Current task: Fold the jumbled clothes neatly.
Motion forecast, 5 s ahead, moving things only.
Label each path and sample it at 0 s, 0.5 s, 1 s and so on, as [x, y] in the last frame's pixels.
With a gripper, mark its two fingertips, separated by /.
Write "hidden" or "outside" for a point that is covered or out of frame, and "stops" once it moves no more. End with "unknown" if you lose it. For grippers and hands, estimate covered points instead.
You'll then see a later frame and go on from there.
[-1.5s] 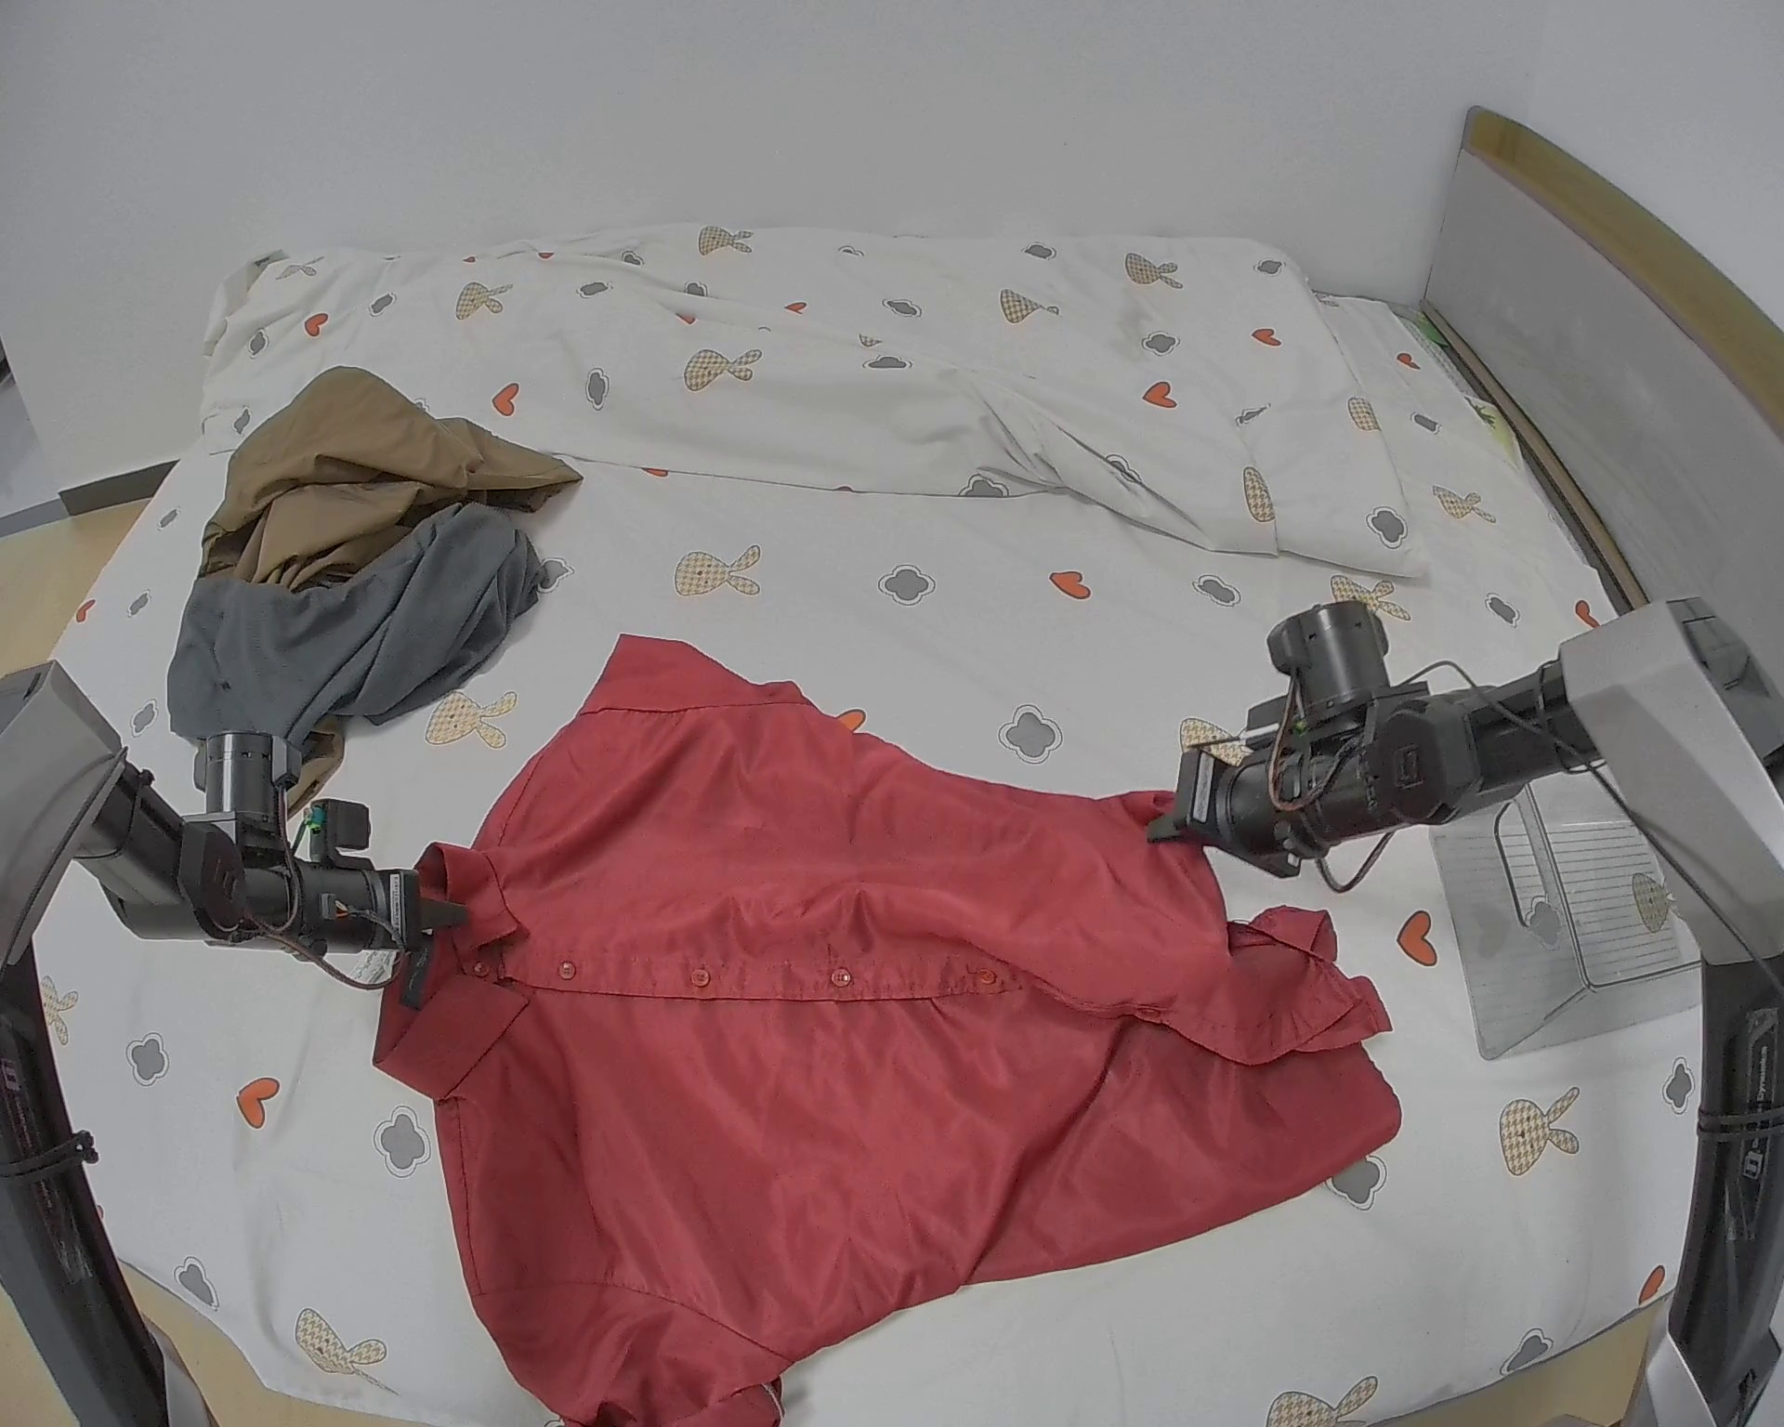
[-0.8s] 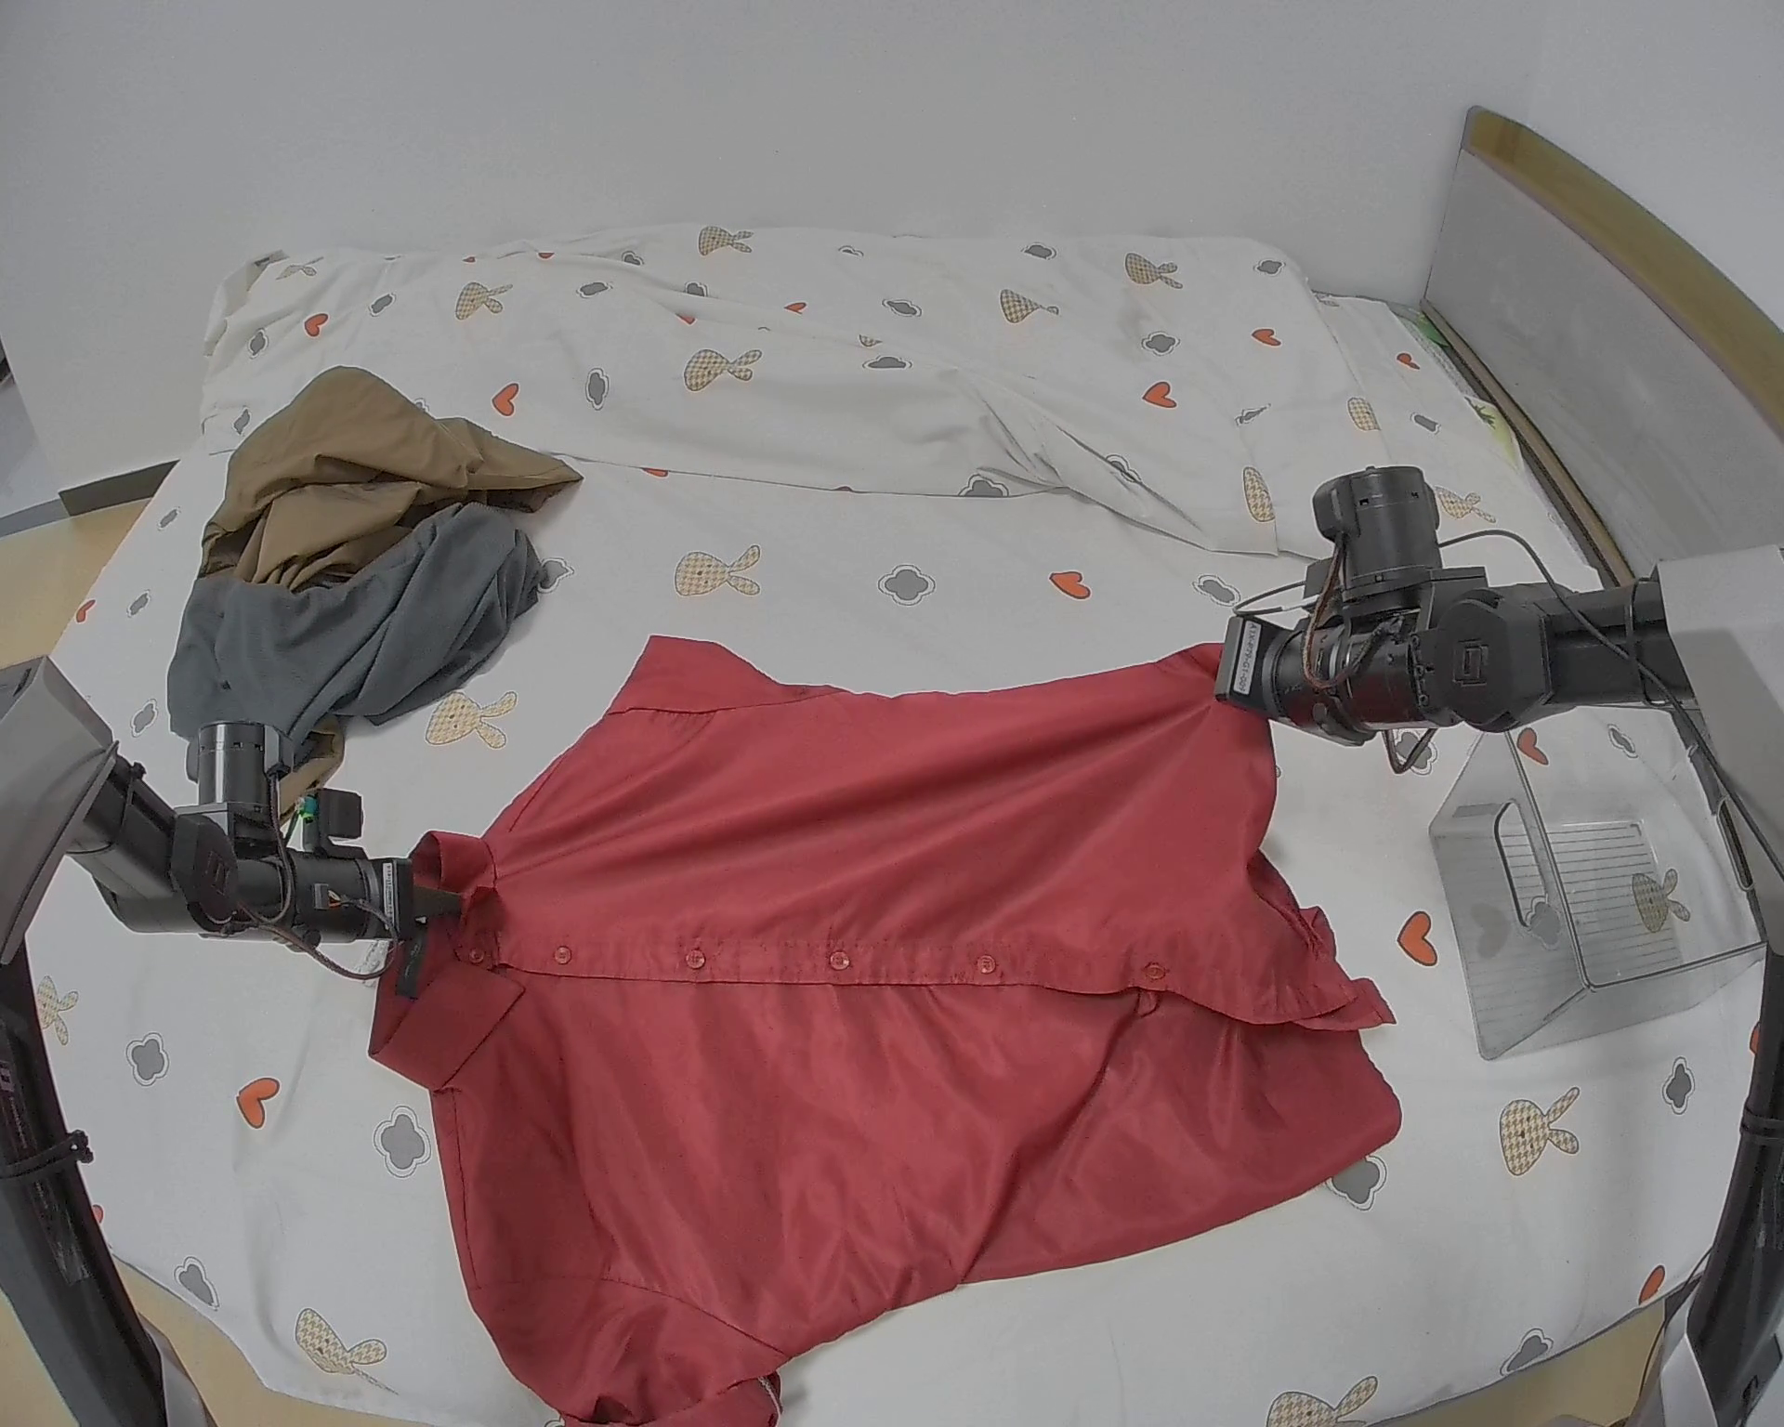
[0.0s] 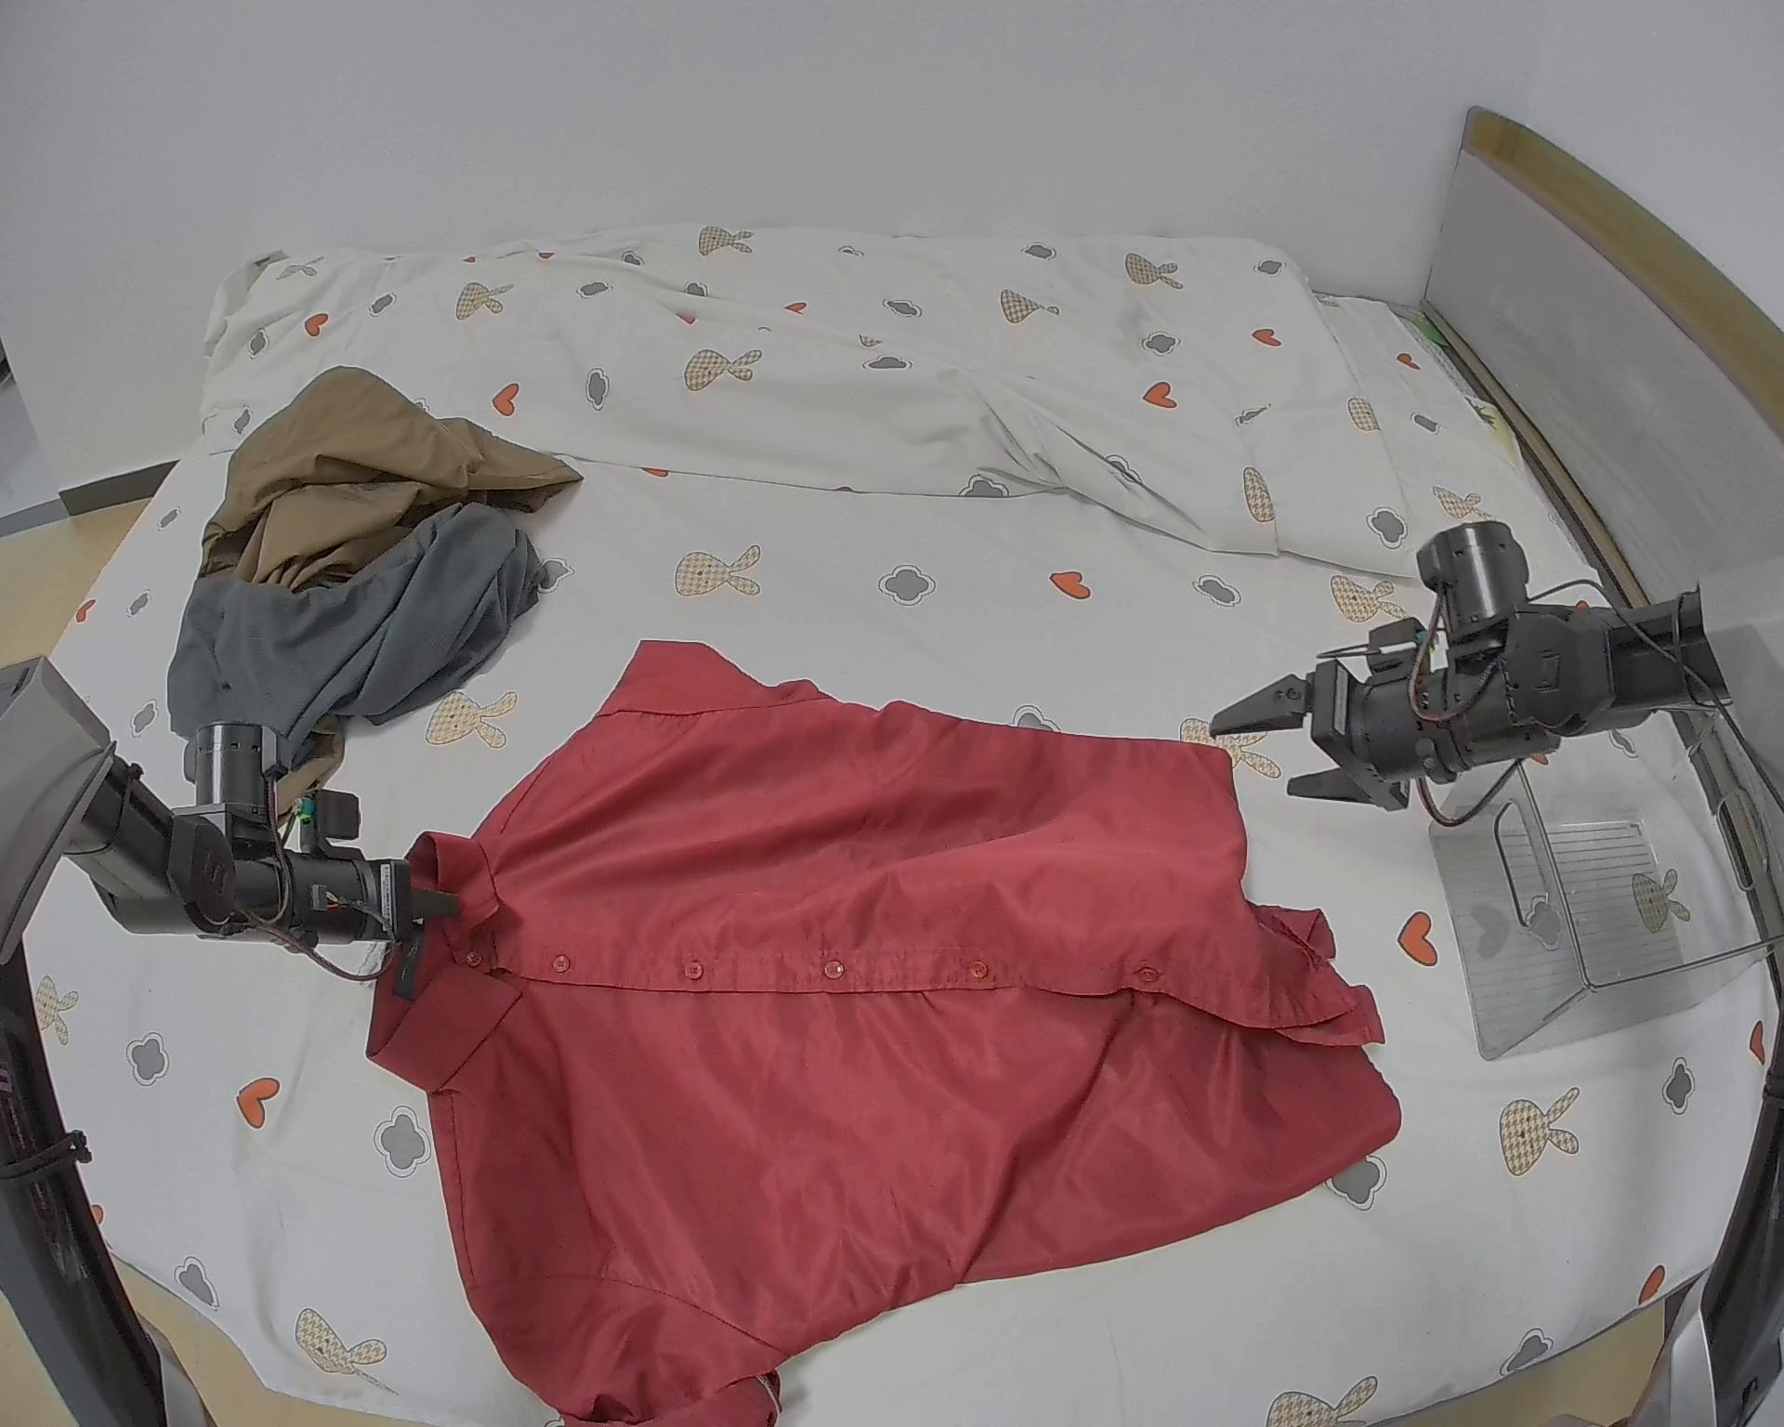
robot's right gripper: [1225, 716]/[1302, 778] [1250, 835]/[1320, 891] [1241, 881]/[1310, 934] [1295, 894]/[1299, 897] [1374, 869]/[1377, 873] [1344, 893]/[1387, 931] [1258, 782]/[1332, 829] [1182, 807]/[1194, 813] [995, 928]/[1003, 927] [936, 1059]/[1012, 1030] [955, 921]/[1092, 907]

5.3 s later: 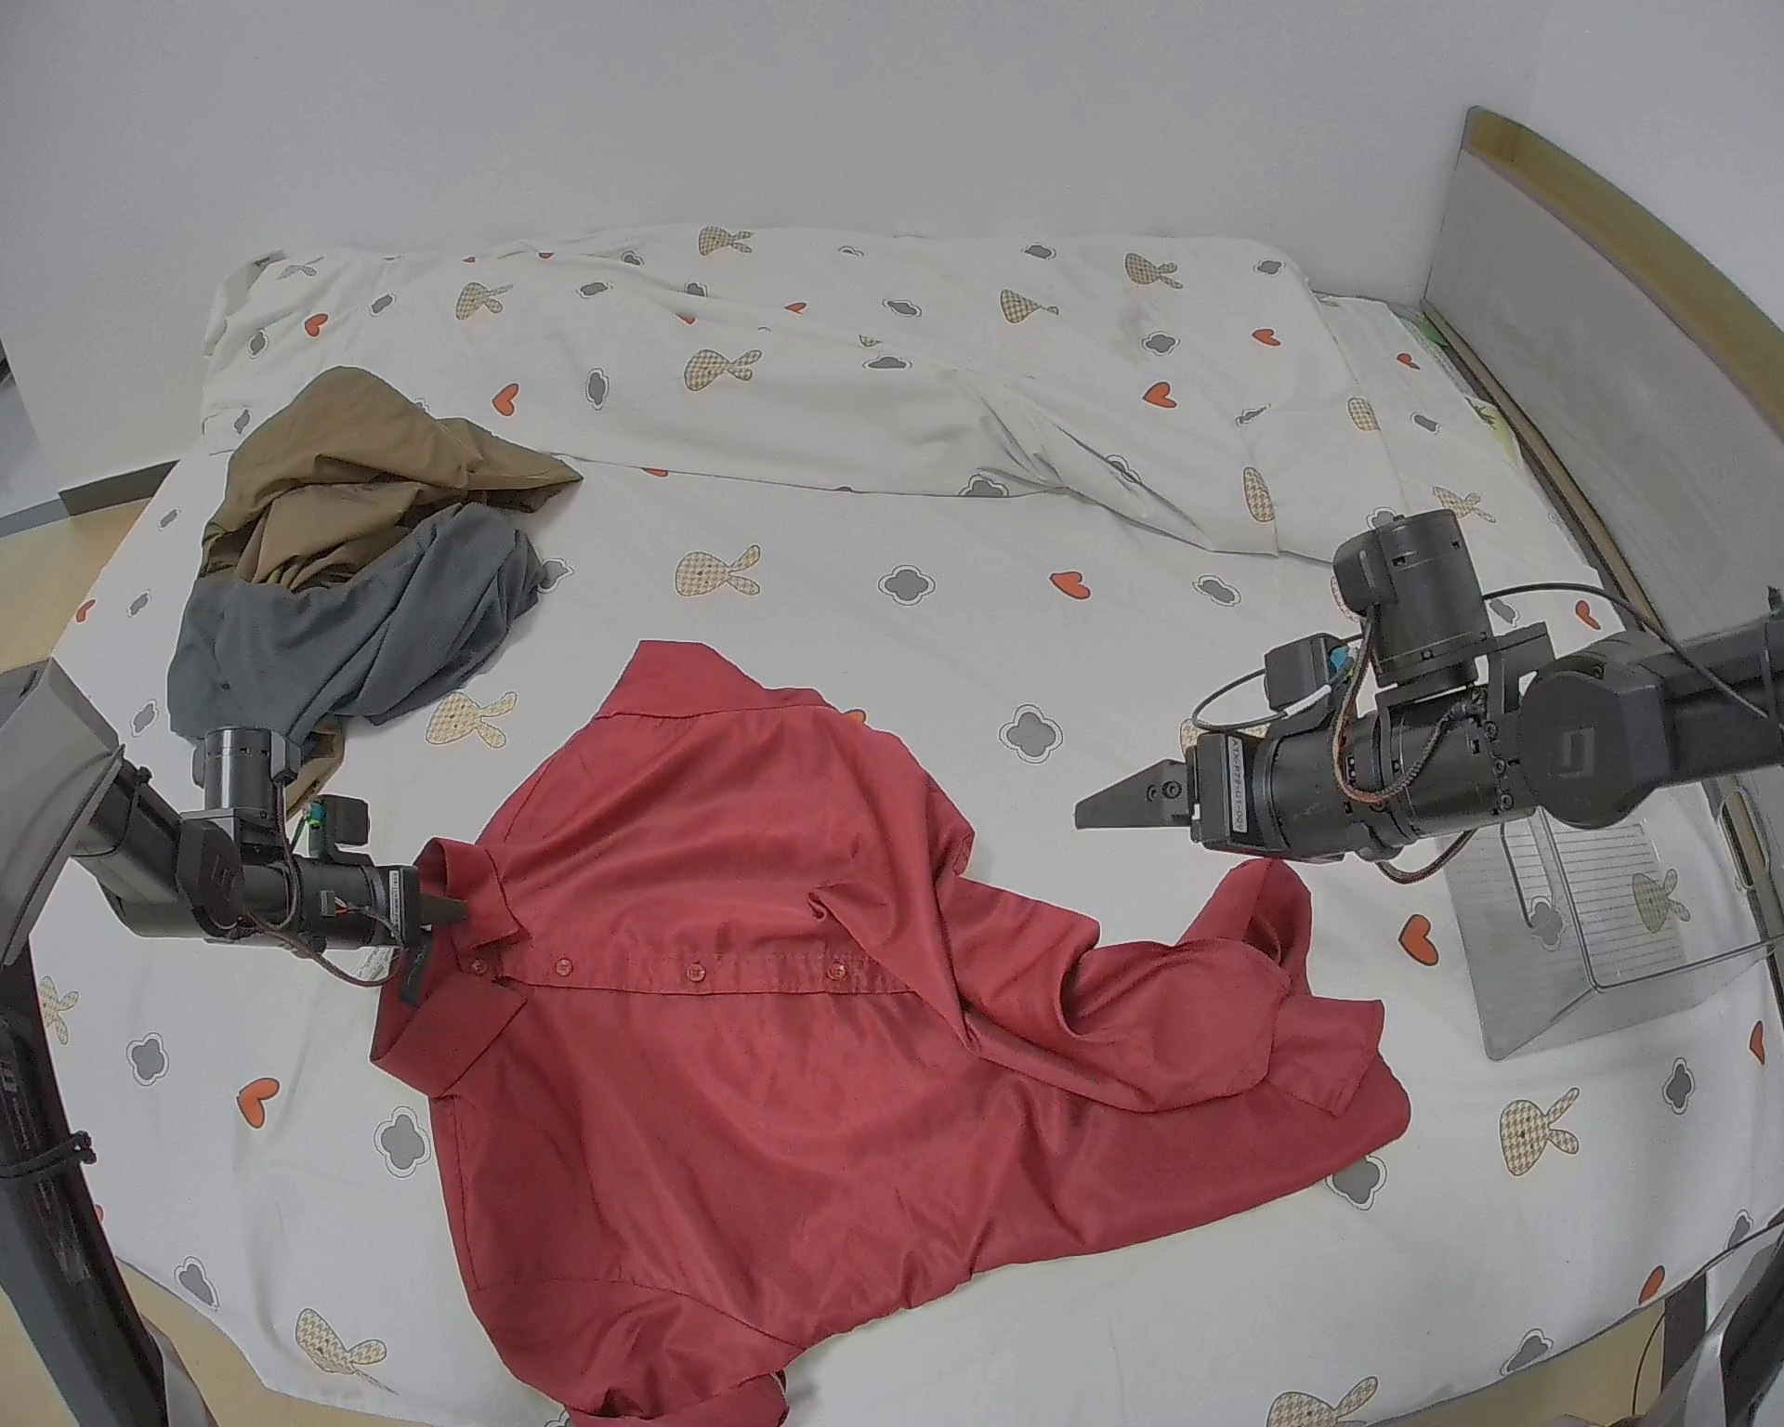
red button-up shirt: [822, 1042] [822, 1042] [822, 1044] [822, 1045] [822, 1045] [822, 1045] [822, 1045] [822, 1045] [823, 1043] [834, 1030] [856, 1010]
robot's right gripper: [1085, 799]/[1201, 820] [1047, 898]/[1158, 917] [994, 981]/[1112, 988] [1026, 1004]/[1141, 1014] [1066, 976]/[1178, 990] [1108, 976]/[1219, 991] [1141, 959]/[1251, 978] [1089, 980]/[1205, 990] [1135, 993]/[1146, 994] [1220, 841]/[1226, 842] [1341, 642]/[1346, 646]

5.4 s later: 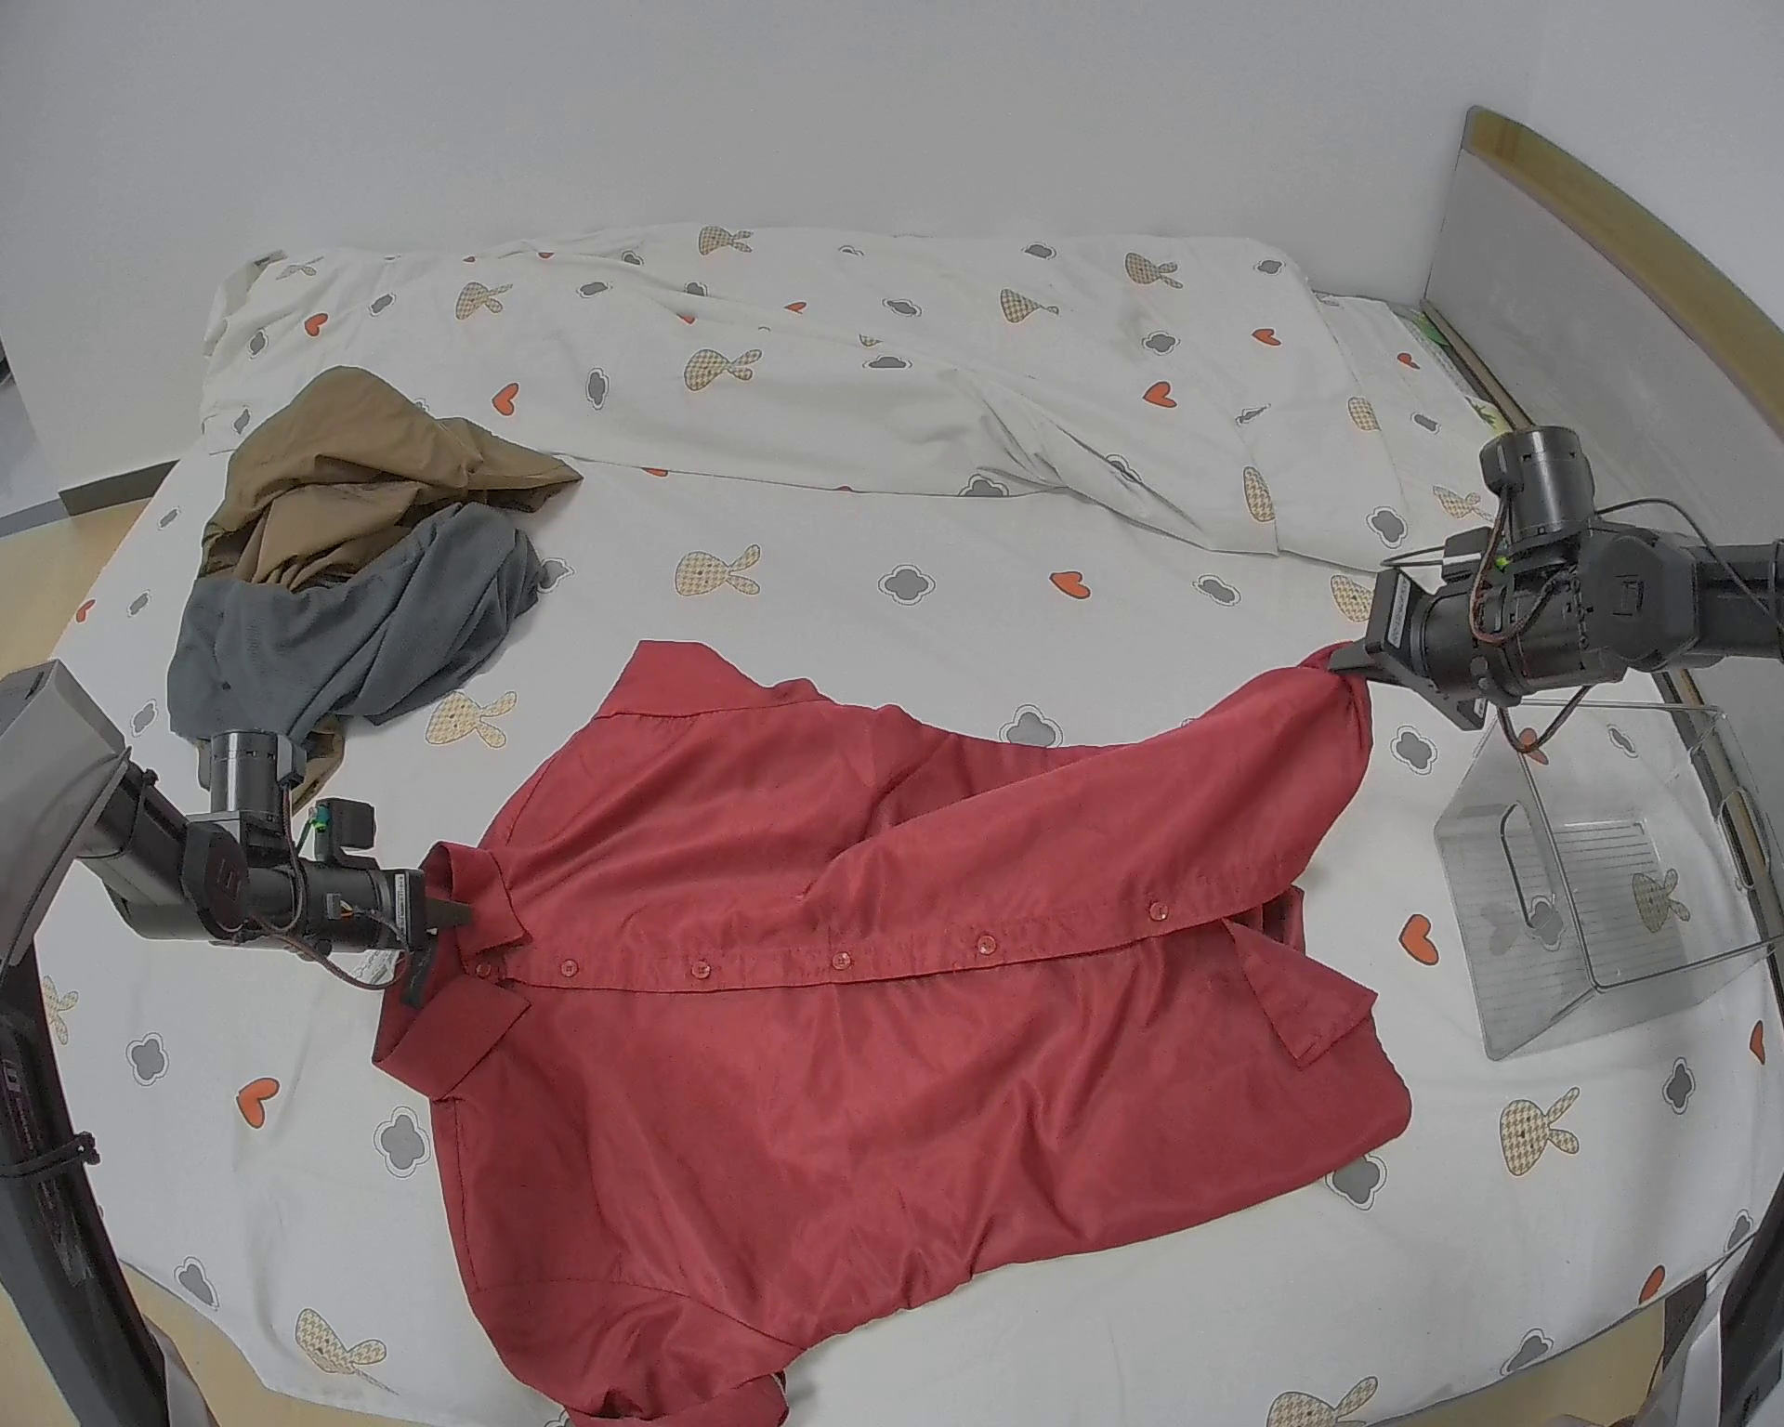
robot's right gripper: [1336, 653]/[1342, 658] [1324, 687]/[1409, 753] [1319, 807]/[1390, 858] [1281, 899]/[1348, 923] [1249, 914]/[1318, 934] [1251, 924]/[1307, 934] [1319, 941]/[1322, 942] [1385, 942]/[1388, 943] [1421, 932]/[1425, 933] [1404, 905]/[1470, 930] [1333, 1000]/[1405, 1030]

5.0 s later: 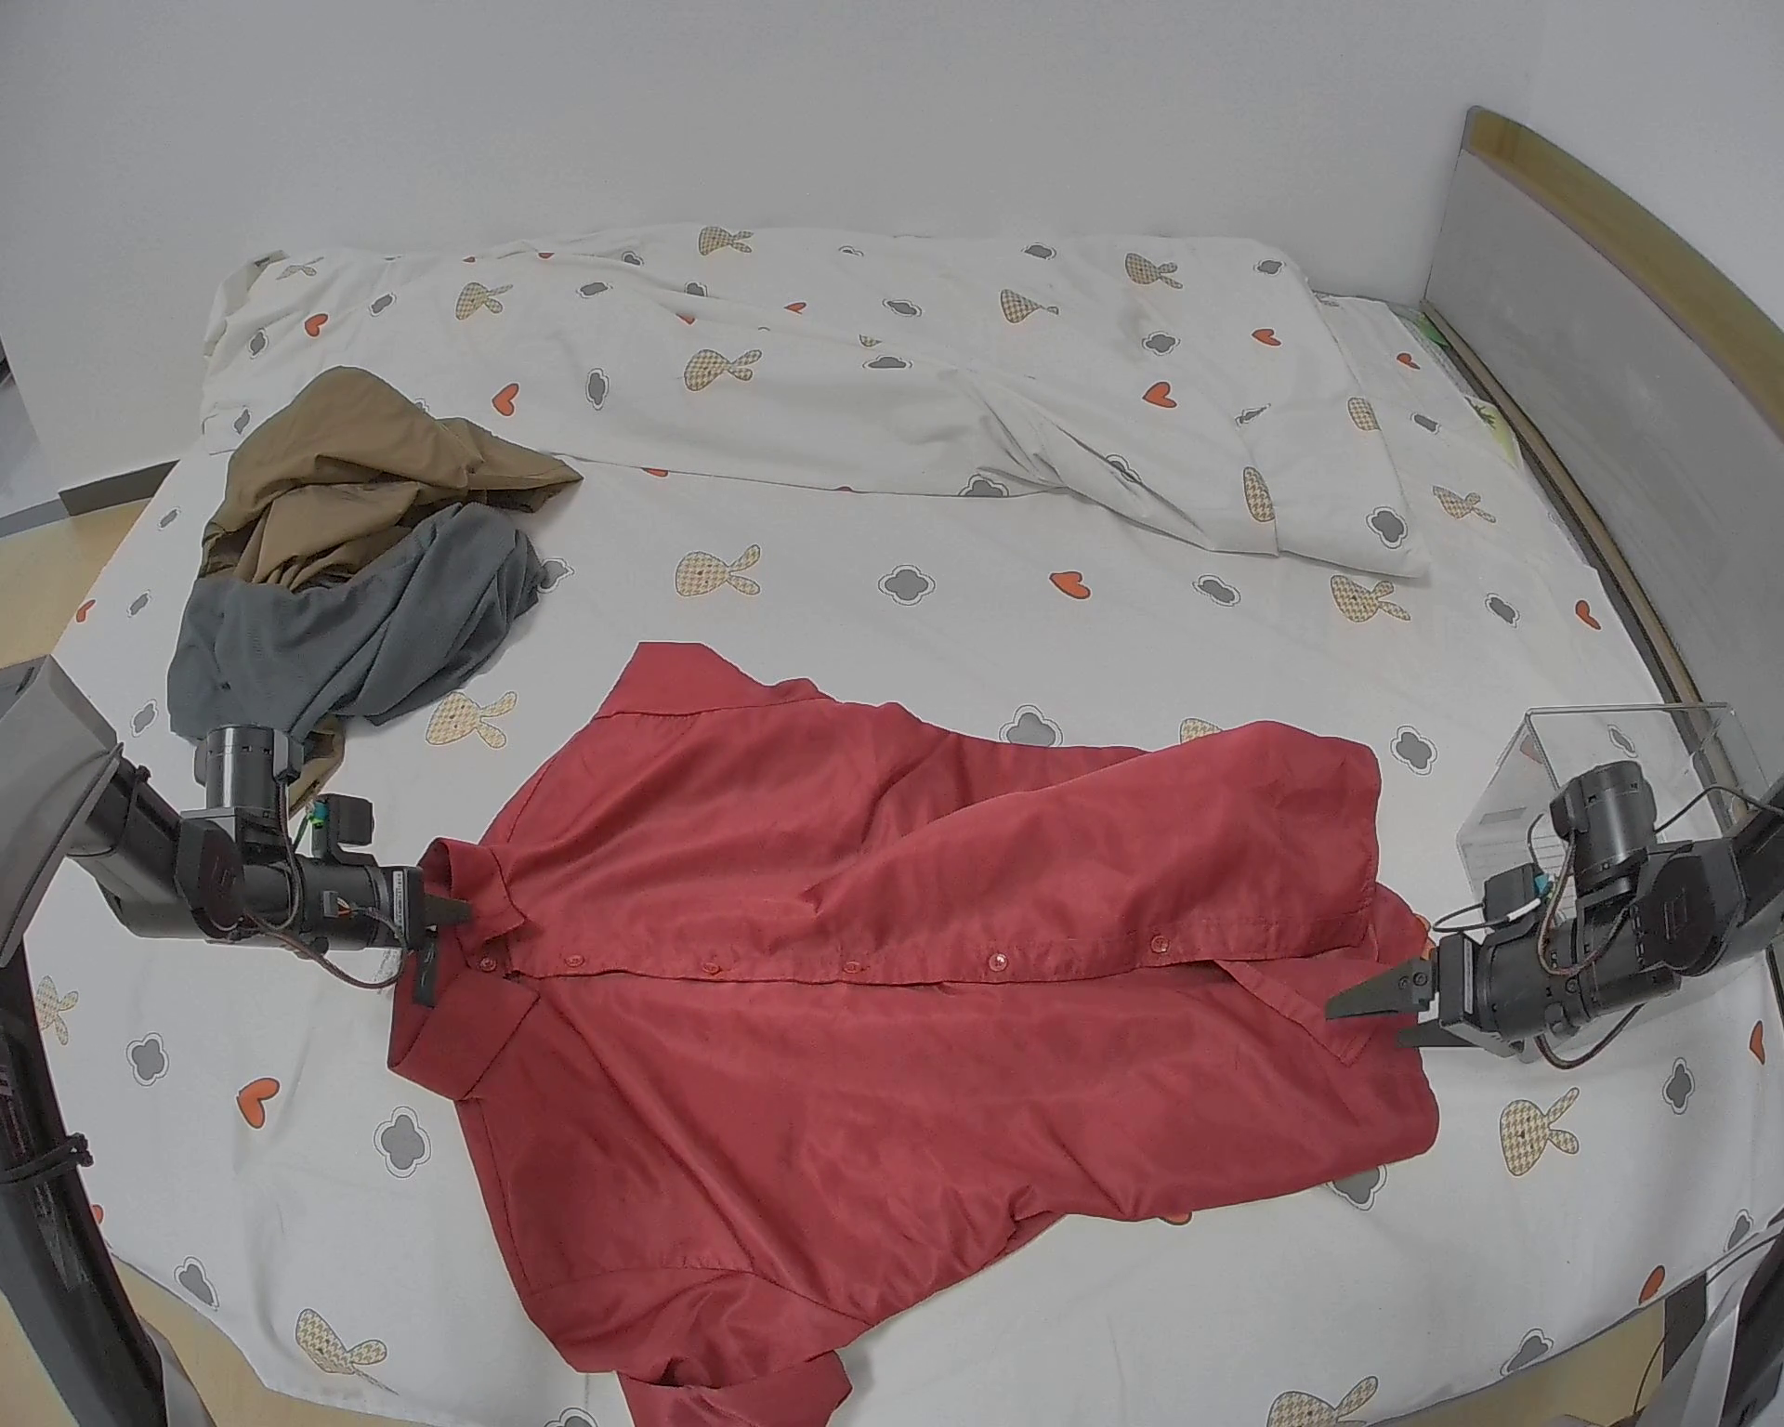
robot's left gripper: [469, 904]/[473, 904] [482, 878]/[486, 878] [480, 859]/[484, 860] [474, 856]/[479, 856] [466, 868]/[496, 866] [398, 887]/[500, 890] [530, 1268]/[650, 1363] [550, 1350]/outside [582, 1290]/[683, 1418] [612, 1358]/outside [641, 1367]/outside
robot's right gripper: [1333, 1000]/[1405, 1030] [1275, 907]/[1346, 959] [1259, 789]/[1328, 860] [1269, 879]/[1341, 946] [1326, 905]/[1394, 972] [1346, 934]/[1413, 987] [1359, 1004]/[1428, 1029] [1358, 1018]/[1427, 1039] [1358, 1017]/[1427, 1038] [1377, 1045]/[1450, 1064] [1402, 1085]/[1463, 1084]

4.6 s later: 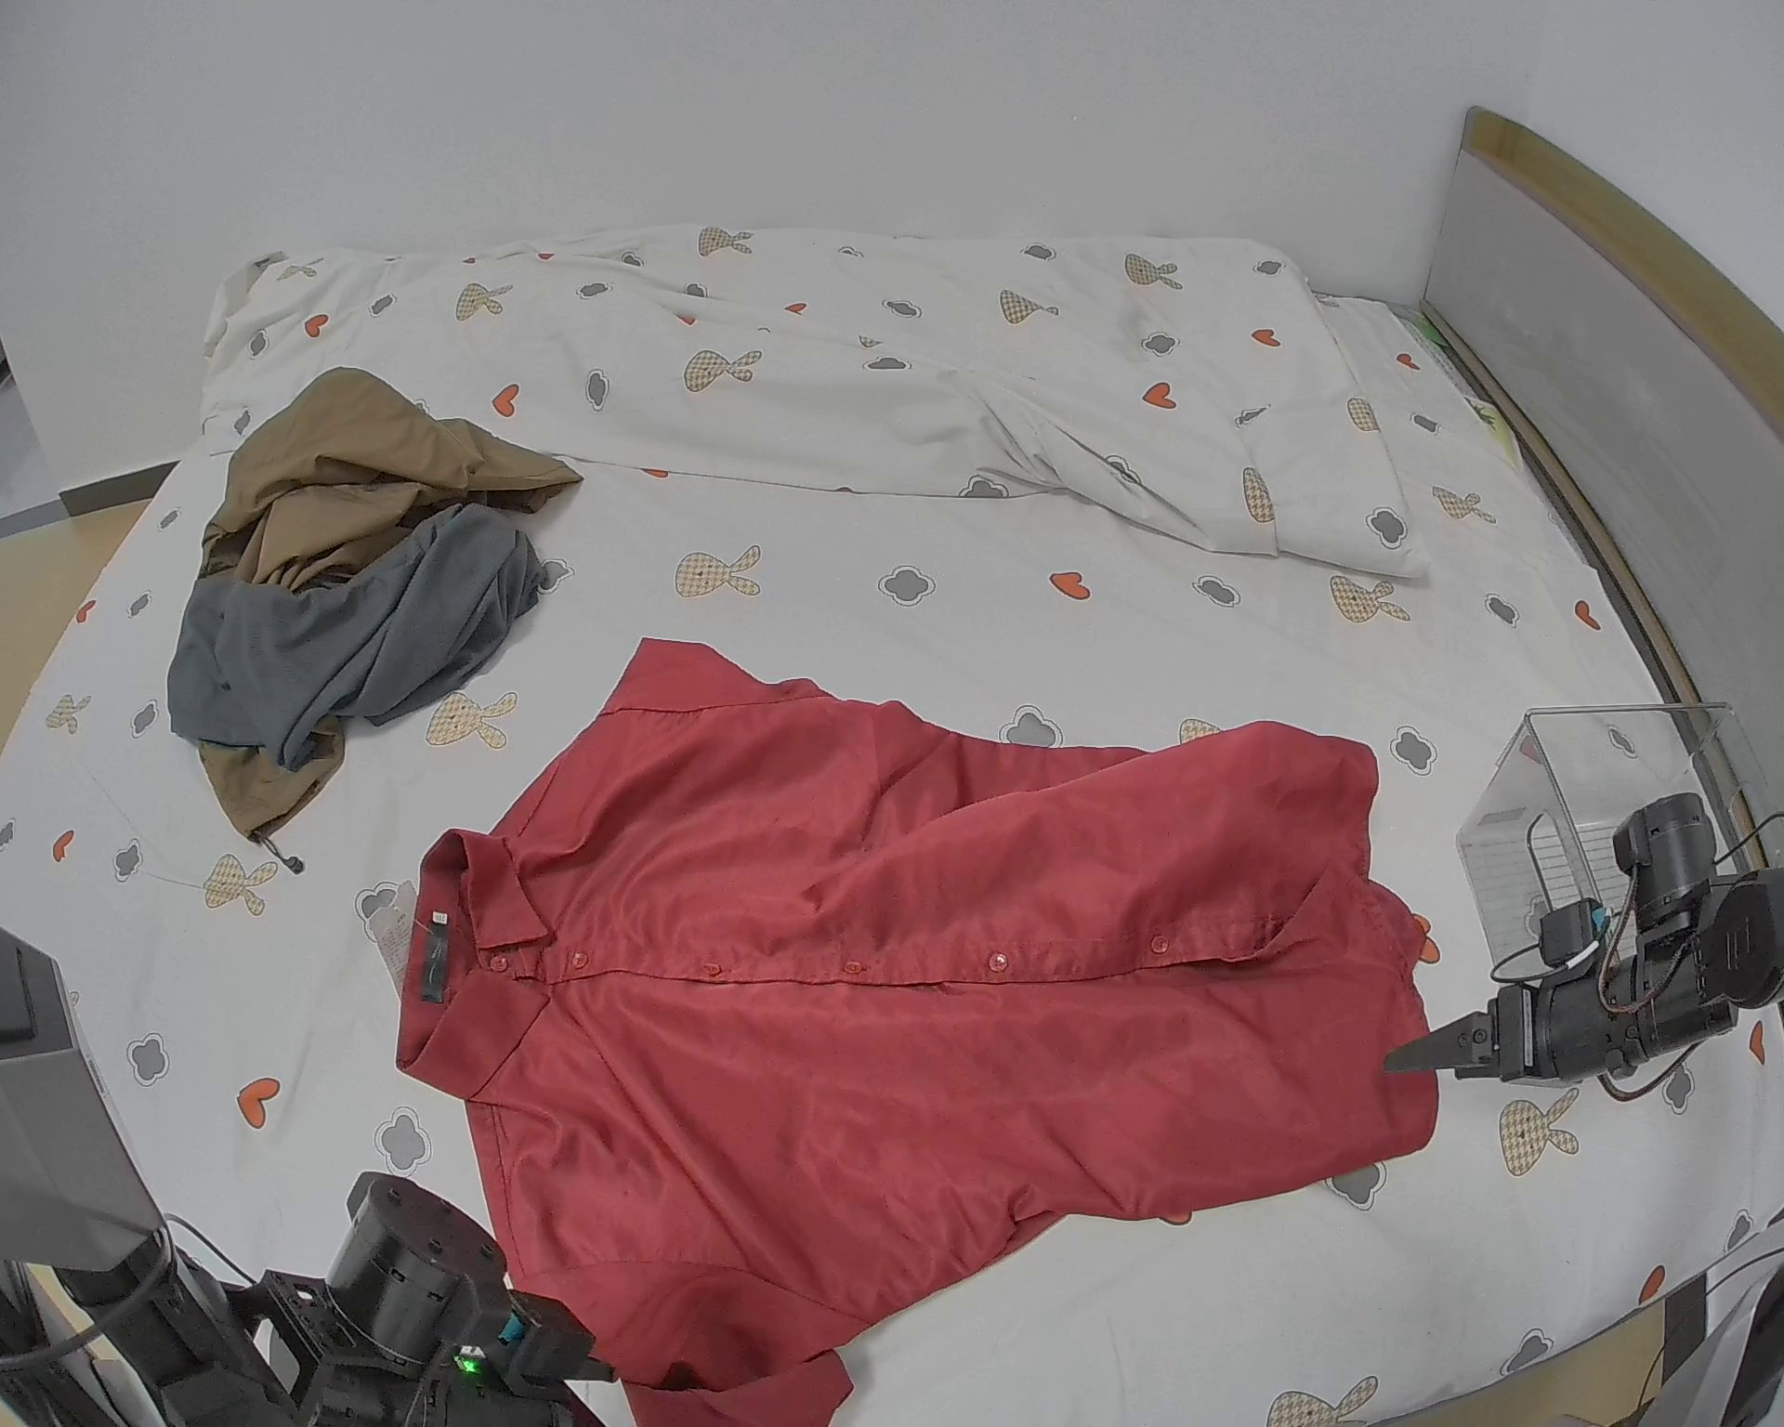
robot's right gripper: [1392, 1053]/[1464, 1063] [1388, 1095]/[1446, 1095] [1360, 1126]/[1396, 1126] [1400, 1118]/[1402, 1118] [1488, 1032]/[1491, 1034] [1486, 944]/[1488, 947] [1414, 962]/[1418, 964] [1387, 1028]/[1434, 1039] [1394, 1073]/[1414, 1074] [1433, 1111]/[1436, 1112] [1460, 1171]/[1463, 1171]

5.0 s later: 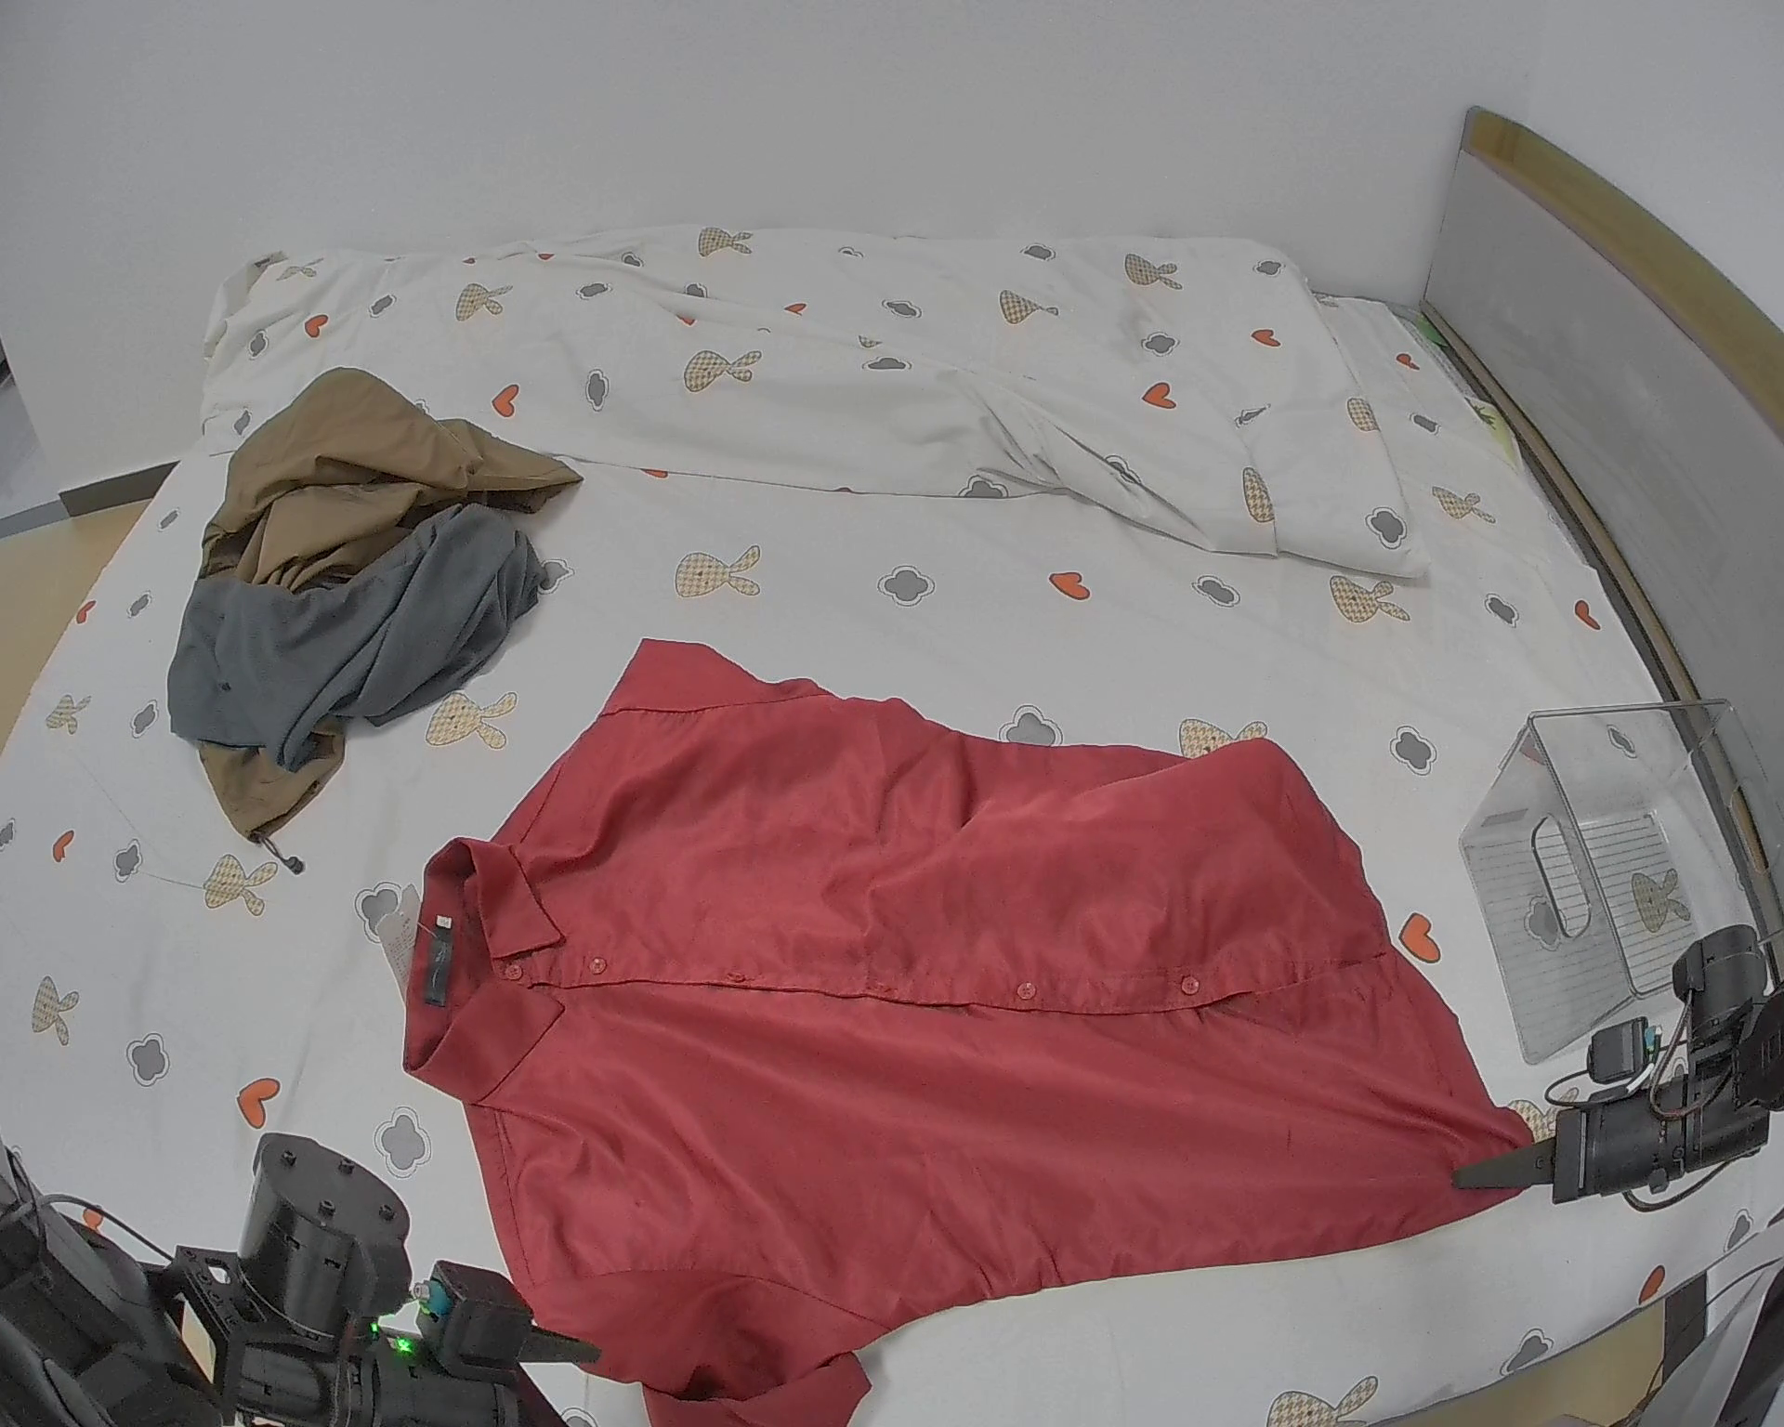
robot's left gripper: [603, 1346]/outside [627, 1285]/[723, 1422] [689, 1331]/outside [691, 1370]/outside outside outside outside [602, 1420]/outside [623, 1255]/[740, 1328] [612, 1028]/[725, 1020] [557, 1020]/[658, 1005]
robot's right gripper: [1460, 1171]/[1463, 1171] [1447, 1148]/[1450, 1147] [1434, 1136]/[1437, 1135] [1431, 1131]/[1433, 1130] [1430, 1127]/[1432, 1126] [1418, 1144]/[1420, 1143] [1413, 1157]/[1416, 1157] [1389, 1178]/[1446, 1176] [1438, 999]/[1497, 1010] [1335, 708]/[1417, 743] [1230, 696]/[1317, 736]

